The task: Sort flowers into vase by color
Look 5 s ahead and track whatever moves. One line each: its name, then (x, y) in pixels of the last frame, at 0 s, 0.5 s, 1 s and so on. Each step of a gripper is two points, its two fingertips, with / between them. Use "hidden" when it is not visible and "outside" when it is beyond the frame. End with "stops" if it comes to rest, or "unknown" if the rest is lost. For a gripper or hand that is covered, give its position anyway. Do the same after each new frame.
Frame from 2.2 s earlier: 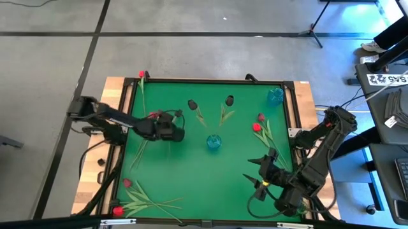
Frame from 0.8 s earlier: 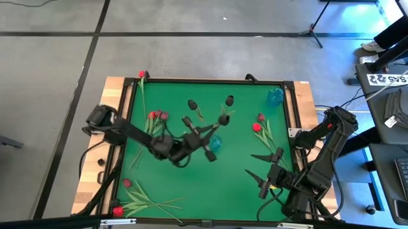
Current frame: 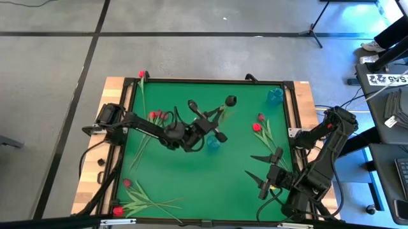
black tulip: (144, 204) (144, 204) (144, 204) (144, 204) (144, 204) (144, 204) (144, 204) (144, 204) (144, 204) (143, 202) (141, 196)
robot's left gripper: (224, 107)/(224, 107) (226, 110)/(227, 111) (225, 118)/(229, 123) (219, 124)/(224, 131) (198, 146)/(201, 155) (147, 125)/(154, 130) (148, 174)/(151, 180) (130, 190)/(134, 196) (123, 198)/(127, 205) (120, 203)/(123, 210) (122, 190)/(124, 197)
robot's right gripper: (245, 171)/(251, 157) (245, 172)/(251, 158) (245, 173)/(250, 159) (245, 174)/(250, 160) (245, 175)/(250, 161) (246, 179)/(250, 165) (247, 184)/(251, 169) (243, 165)/(247, 151) (242, 155)/(247, 142) (243, 158)/(247, 145) (242, 159)/(247, 145)

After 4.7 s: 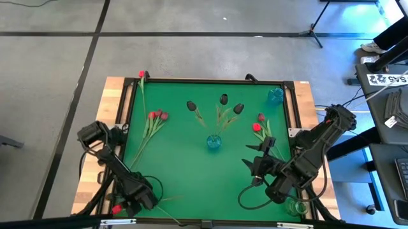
black tulip: (143, 202) (140, 193) (142, 190) (144, 183) (155, 194) (185, 201) (212, 186) (217, 177) (222, 177) (226, 185) (221, 161)
dusky pink tulip: (149, 200) (150, 195) (149, 188) (160, 166) (165, 159) stops
robot's left gripper: (117, 196)/(120, 204) (117, 195)/(119, 203) (127, 191)/(127, 191) (126, 181)/(126, 181) (146, 197)/(146, 197) (178, 211)/(178, 212) (209, 198)/(209, 199) (211, 194)/(212, 194) (210, 199)/(211, 200) (200, 191)/(198, 199) (182, 190)/(181, 198)
robot's right gripper: (243, 159)/(247, 146) (242, 159)/(247, 146) (243, 159)/(247, 146) (242, 159)/(246, 146) (241, 160)/(246, 147) (233, 198)/(233, 185) (222, 192)/(219, 187) (214, 181)/(211, 180) (215, 185)/(215, 185) (220, 192)/(220, 192) (209, 158)/(209, 158)

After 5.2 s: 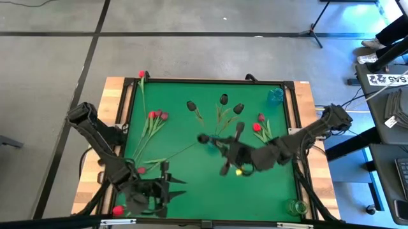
black tulip: (217, 143) (212, 132) (214, 126) (215, 125) (214, 125) (215, 121) stops
red tulip: (268, 145) (268, 145) (268, 145) (268, 145) (268, 145) (268, 145) (268, 145) (268, 145) (267, 146) (266, 156) (279, 121)
robot's left gripper: (187, 183)/(186, 191) (186, 177)/(186, 184) (186, 173)/(187, 180) (187, 173)/(187, 179) (187, 165)/(188, 172) (198, 149)/(198, 152) (184, 149)/(184, 150) (182, 145)/(182, 145) (181, 148)/(181, 148) (170, 159)/(170, 160) (168, 166)/(168, 166)
robot's right gripper: (209, 138)/(209, 138) (206, 127)/(207, 126) (210, 121)/(210, 121) (212, 122)/(212, 122) (212, 123)/(213, 121) (211, 132)/(217, 120) (242, 146)/(249, 136) (256, 144)/(265, 137) (257, 139)/(262, 136) (252, 147)/(252, 147) (268, 113)/(268, 113)

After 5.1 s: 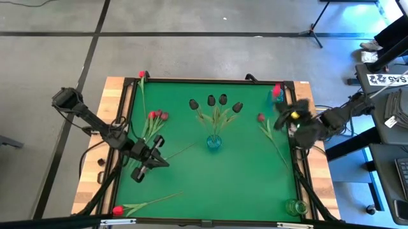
red tulip: (282, 112) (281, 86) (284, 65) (286, 60) (287, 63) (285, 71) (281, 77) stops
robot's left gripper: (168, 166)/(168, 166) (176, 151)/(176, 151) (180, 153)/(180, 154) (179, 160)/(179, 160) (179, 159)/(179, 159) (178, 160)/(178, 161) (170, 160)/(171, 164) (168, 149)/(170, 153) (150, 133)/(155, 137) (151, 121)/(156, 123) (145, 118)/(150, 120)
robot's right gripper: (275, 101)/(275, 101) (291, 76)/(291, 76) (291, 50)/(291, 50) (292, 47)/(292, 47) (294, 51)/(294, 51) (287, 58)/(289, 58) (281, 74)/(289, 73) (280, 86)/(288, 84) (259, 104)/(263, 101) (257, 114)/(260, 110) (255, 121)/(257, 117)

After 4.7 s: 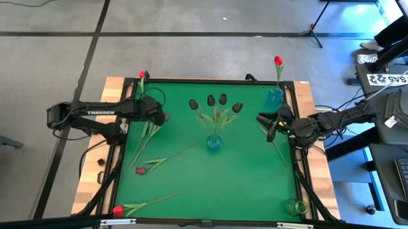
red tulip: (144, 137) (144, 137) (143, 136) (146, 136) (158, 146) (174, 161) (189, 176) (194, 173) (199, 169) (211, 165) (256, 117)
dusky pink tulip: (147, 137) (147, 137) (147, 137) (155, 139) stops
dusky pink tulip: (150, 137) (150, 137) (150, 137) (157, 140) stops
robot's left gripper: (148, 113)/(153, 115) (142, 123)/(148, 125) (144, 129)/(149, 131) (152, 132)/(153, 132) (171, 142)/(171, 142) (192, 169)/(192, 170) (203, 180)/(203, 181) (204, 179)/(204, 179) (208, 173)/(208, 174) (205, 167)/(205, 172) (183, 176)/(182, 184)
robot's right gripper: (257, 118)/(259, 114) (254, 121)/(256, 117) (254, 120)/(257, 116) (251, 122)/(253, 118) (241, 144)/(241, 138) (240, 169)/(240, 162) (225, 185)/(224, 177) (210, 183)/(210, 168) (204, 175)/(204, 167) (206, 168)/(206, 167) (258, 116)/(258, 115)

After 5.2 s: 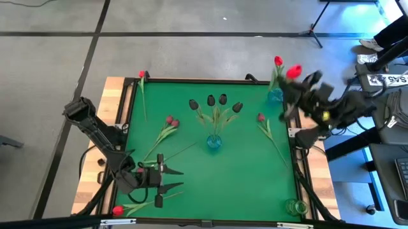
red tulip: (280, 85) (284, 66) (285, 66) (286, 66) (284, 74) (280, 81) stops
robot's left gripper: (184, 174)/(184, 183) (186, 172)/(186, 180) (187, 168)/(188, 176) (193, 162)/(194, 169) (190, 150)/(193, 158) (159, 115)/(166, 120) (147, 101)/(155, 103) (140, 90)/(148, 90) (138, 95)/(145, 94) (141, 95)/(148, 92) (143, 100)/(145, 99)
robot's right gripper: (277, 78)/(277, 77) (288, 53)/(289, 53) (287, 57)/(287, 57) (292, 52)/(293, 52) (285, 64)/(290, 63) (280, 80)/(291, 78) (280, 90)/(288, 87) (277, 101)/(281, 98) (273, 107)/(276, 104) stops

